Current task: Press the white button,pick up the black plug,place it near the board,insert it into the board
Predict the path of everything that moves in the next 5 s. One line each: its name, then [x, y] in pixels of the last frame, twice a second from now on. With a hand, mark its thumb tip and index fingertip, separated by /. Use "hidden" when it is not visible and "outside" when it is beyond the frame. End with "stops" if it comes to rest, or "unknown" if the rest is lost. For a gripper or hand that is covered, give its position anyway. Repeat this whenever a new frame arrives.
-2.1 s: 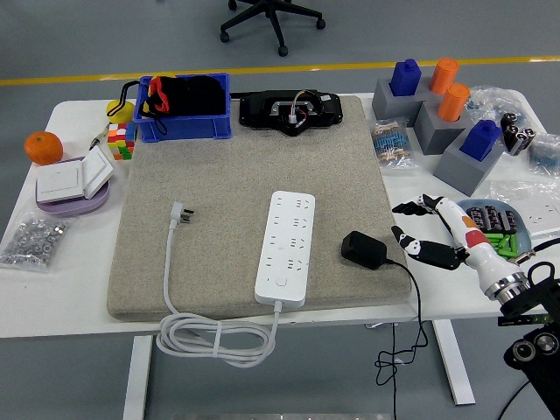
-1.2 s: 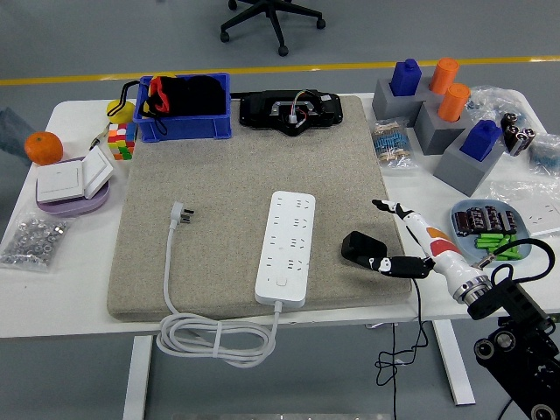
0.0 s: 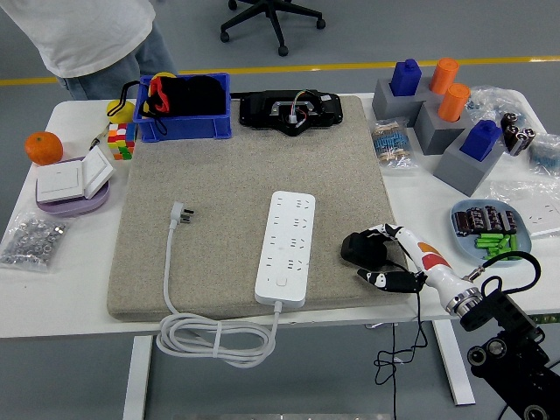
white and black robot hand: [358, 271]/[361, 234] [342, 267]/[356, 202] [325, 273]/[328, 226] [305, 293]/[288, 284] [292, 297]/[272, 299] [288, 285]/[268, 286] [299, 279]/[281, 279] [304, 283]/[283, 281] [320, 226]/[300, 221] [338, 259]/[339, 205] [353, 269]/[361, 213]
human hand on the left: outside outside outside outside outside [165, 140]/[158, 152] [165, 203]/[152, 226] [165, 203]/[154, 226] [176, 202]/[169, 222] [257, 259]/[263, 289] [261, 245]/[263, 289]
human hand on the right: outside outside outside outside [252, 21]/[268, 31] [261, 117]/[285, 145] [266, 205]/[318, 207] [268, 206]/[318, 208] [266, 201]/[319, 208] [311, 71]/[333, 78] [282, 96]/[311, 98]

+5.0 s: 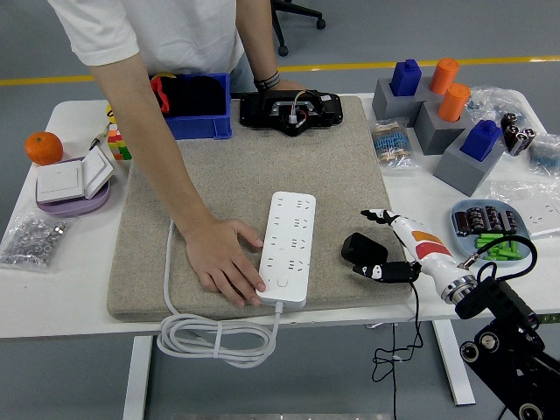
black power adapter plug: [364, 251] [365, 249] [363, 244] [336, 223] [310, 248] [303, 257] [306, 257] [307, 258] [304, 261] stops
white and black robot hand: [353, 269]/[361, 213] [361, 264]/[363, 228] [360, 260]/[361, 228] [333, 241]/[335, 206] [309, 266]/[309, 230] [302, 275]/[302, 240] [304, 274]/[305, 241] [305, 275]/[307, 242] [303, 276]/[306, 245] [304, 278]/[307, 246] [303, 281]/[305, 249]
human hand on the right: [282, 96]/[311, 98] [282, 96]/[311, 98] [270, 90]/[303, 90] [331, 96]/[357, 94] [331, 96]/[357, 94] [304, 91]/[332, 94] [255, 94]/[278, 92] [250, 94]/[269, 91] [276, 92]/[291, 91] [302, 94]/[326, 93] [319, 96]/[342, 95]

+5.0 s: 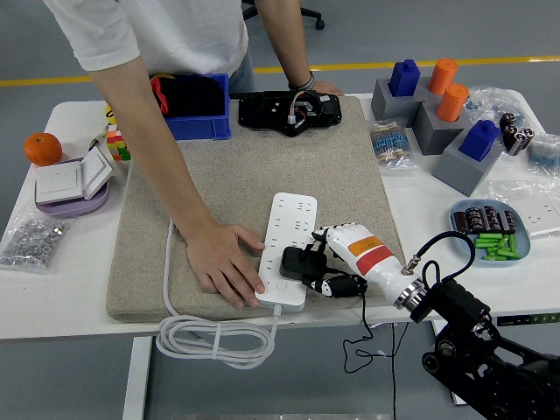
white and black robot hand: [303, 281]/[305, 249] [302, 272]/[303, 238] [302, 274]/[297, 232] [311, 269]/[306, 213] [350, 241]/[359, 181] [404, 221]/[427, 170] [434, 211]/[464, 165] [451, 202]/[483, 158] [463, 196]/[496, 153] [472, 190]/[508, 148] [478, 191]/[513, 149]
human hand on the left: [263, 247]/[263, 291] [265, 245]/[266, 285] [266, 243]/[266, 285] [263, 239]/[256, 289] [163, 153]/[151, 195] [17, 33]/[14, 43] outside outside outside outside outside
human hand on the right: [319, 96]/[342, 95] [320, 96]/[344, 95] [320, 96]/[344, 95] [320, 96]/[344, 95] [323, 92]/[334, 93] [257, 56]/[249, 65] [151, 12]/[143, 26] outside outside outside outside

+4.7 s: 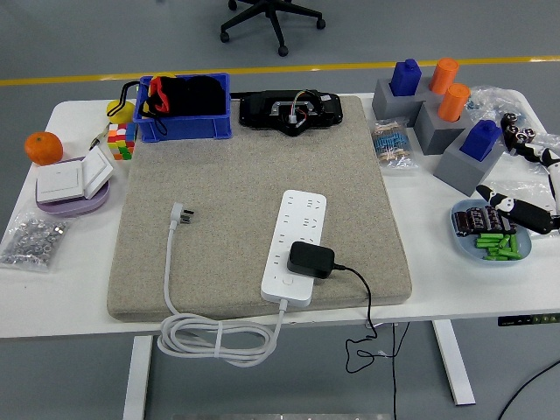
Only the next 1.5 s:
white and black robot hand: [477, 187]/[514, 145] [478, 193]/[513, 152] [479, 199]/[513, 158] [479, 200]/[512, 159]

